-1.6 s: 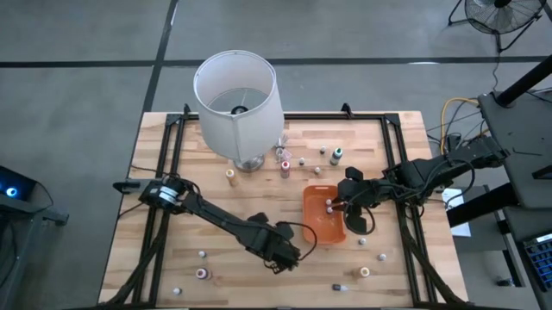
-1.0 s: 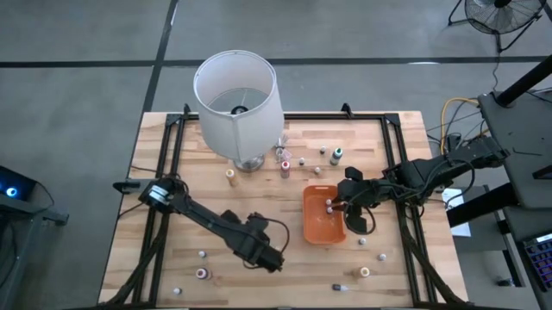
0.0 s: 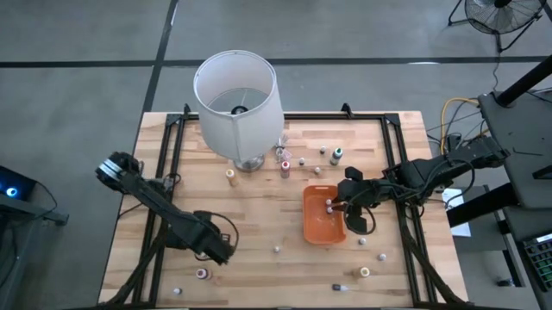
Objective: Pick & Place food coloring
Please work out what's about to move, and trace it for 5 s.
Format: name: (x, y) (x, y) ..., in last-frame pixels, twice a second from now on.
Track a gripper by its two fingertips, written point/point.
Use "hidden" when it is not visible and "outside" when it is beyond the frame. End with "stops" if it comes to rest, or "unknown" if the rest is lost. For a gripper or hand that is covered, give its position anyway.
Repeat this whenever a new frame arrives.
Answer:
robot's left gripper: (192, 244)/(210, 247) (196, 249)/(213, 250) (194, 254)/(211, 255) (195, 254)/(211, 255) (200, 254)/(205, 254) (210, 252)/(212, 252) (233, 246)/(235, 247) (254, 242)/(256, 243) (269, 253)/(270, 255) (269, 260)/(270, 262) (270, 261)/(273, 263)

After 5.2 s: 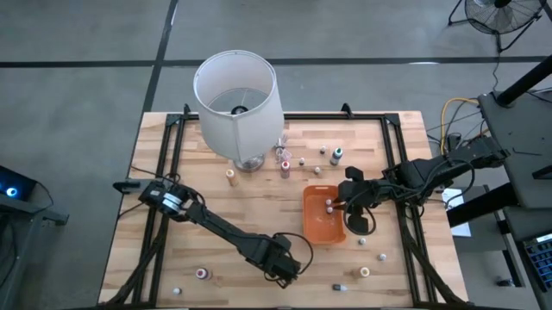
robot's left gripper: (272, 262)/(274, 265) (267, 259)/(271, 263) (254, 263)/(265, 277) (242, 255)/(254, 269) (204, 265)/(212, 284) (179, 274)/(188, 293) (175, 286)/(183, 304) (172, 286)/(181, 303) (172, 287)/(181, 304) (178, 287)/(188, 303) (190, 270)/(202, 284)

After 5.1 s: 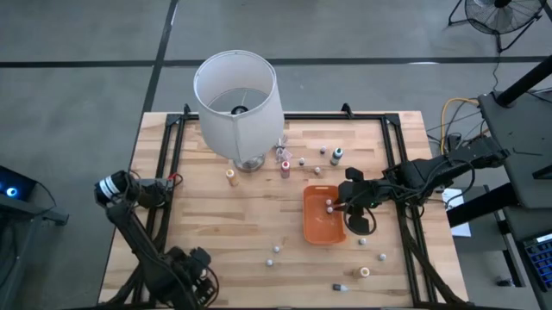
purple food coloring bottle: (204, 274) hidden hidden hidden hidden hidden hidden hidden (303, 220) (304, 219) (307, 216)
robot's left gripper: (194, 268)/(206, 282) (201, 270)/(214, 282) (202, 272)/(210, 280) (208, 267)/(213, 272) (233, 258)/(238, 265) (253, 238)/(258, 244) (275, 229)/(279, 235) (291, 220)/(296, 227) (294, 214)/(298, 220) (297, 212)/(302, 218) (299, 210)/(303, 216)
robot's right gripper: (334, 209)/(334, 205) (334, 209)/(334, 205) (334, 209)/(334, 205) (334, 209)/(334, 205) (336, 214)/(335, 209) (338, 213)/(337, 207) (333, 215)/(332, 209) (322, 220)/(320, 209) (306, 226)/(304, 214) (305, 225)/(303, 213) (311, 218)/(310, 204)

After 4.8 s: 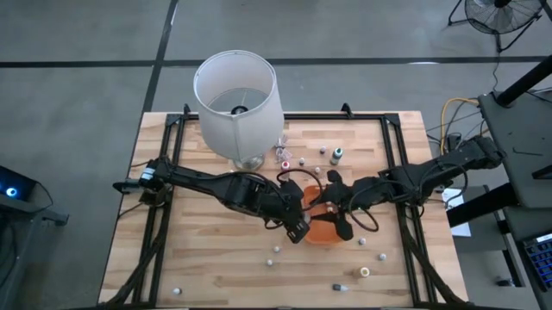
purple food coloring bottle: (305, 218) (310, 214) (314, 211) (316, 209) (319, 204) (323, 199) (323, 201) (318, 207) (312, 207) (310, 201) (308, 201)
robot's left gripper: (297, 210)/(302, 216) (302, 207)/(306, 212) (308, 203)/(313, 209) (308, 203)/(313, 209) (291, 203)/(301, 216) stops
robot's right gripper: (311, 217)/(310, 205) (310, 218)/(308, 202) (310, 217)/(309, 203) (310, 213)/(309, 207) (315, 208)/(316, 203) (318, 201)/(319, 196) (319, 199)/(320, 194) (310, 211)/(310, 205) (306, 208)/(307, 203) (307, 202)/(307, 197) (305, 203)/(306, 197)

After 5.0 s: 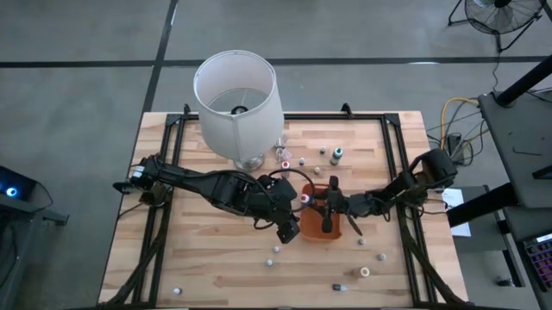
robot's left gripper: (289, 202)/(298, 217) (289, 202)/(298, 217) (290, 201)/(298, 216) (290, 201)/(298, 216) (290, 201)/(298, 216) (290, 201)/(298, 216) (290, 201)/(298, 216) (290, 201)/(298, 216) (269, 211)/(278, 225) (247, 231)/(256, 246) (209, 269)/(220, 283)
robot's right gripper: (305, 203)/(306, 197) (305, 204)/(307, 196) (305, 209)/(306, 200) (306, 210)/(307, 201) (307, 210)/(308, 202) (307, 211)/(308, 201) (307, 211)/(308, 201) (313, 205)/(314, 195) (331, 191)/(332, 180) (347, 178)/(347, 167) (349, 186)/(349, 176)

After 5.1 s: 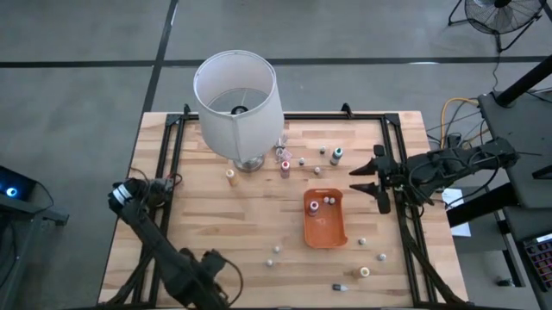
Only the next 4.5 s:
robot's left gripper: (199, 274)/(210, 288) (179, 287)/(188, 301) (169, 289)/(178, 303) (172, 291)/(180, 304) (174, 292)/(179, 300) (176, 294)/(178, 297) (188, 287)/(189, 289) (219, 266)/(220, 268) (246, 247)/(247, 248) (261, 234)/(262, 236)

